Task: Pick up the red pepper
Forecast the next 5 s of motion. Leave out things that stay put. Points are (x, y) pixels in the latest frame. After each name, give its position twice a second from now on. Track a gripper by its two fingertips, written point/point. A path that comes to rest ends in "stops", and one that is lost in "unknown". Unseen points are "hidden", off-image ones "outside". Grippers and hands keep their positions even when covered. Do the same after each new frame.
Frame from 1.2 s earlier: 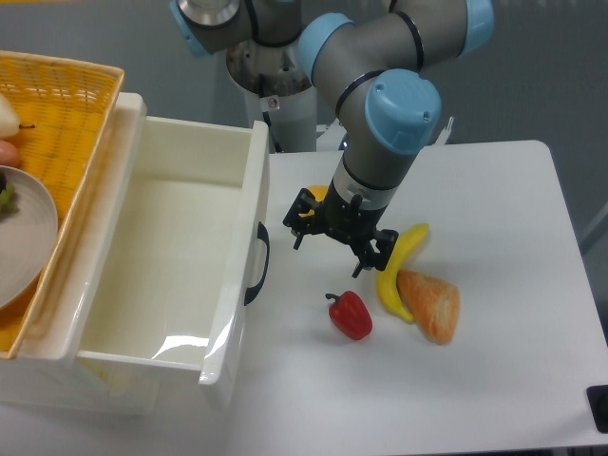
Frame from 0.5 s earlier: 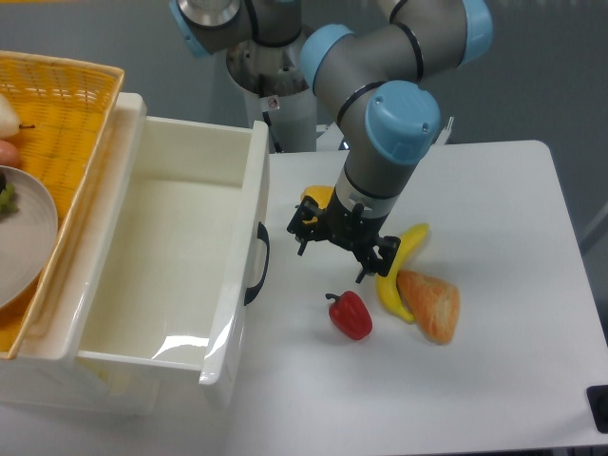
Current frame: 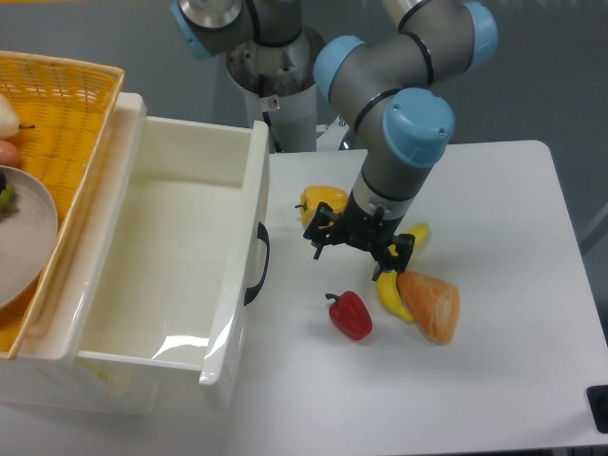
gripper: (372, 275)/(319, 255) (393, 266)/(339, 256) (393, 271)/(343, 276) (386, 278)/(340, 291) (375, 287)/(332, 306) (375, 299)/(332, 319) (376, 307)/(333, 326) (374, 309)/(332, 328) (368, 314)/(329, 331) (363, 317)/(333, 330) (360, 320)/(339, 329)

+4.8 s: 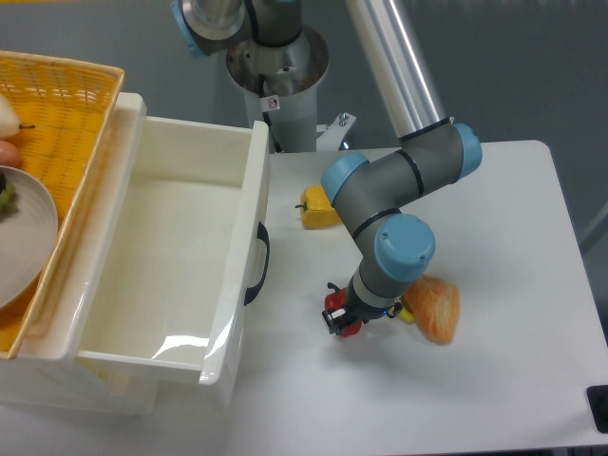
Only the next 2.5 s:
red pepper: (344, 312) (347, 312) (361, 312) (377, 304) (378, 291) (365, 291)
gripper: (359, 320)/(338, 329) (357, 322)/(342, 328) (371, 325)/(355, 328) (390, 315)/(372, 311) (390, 299)/(373, 291) (369, 305)/(354, 294)

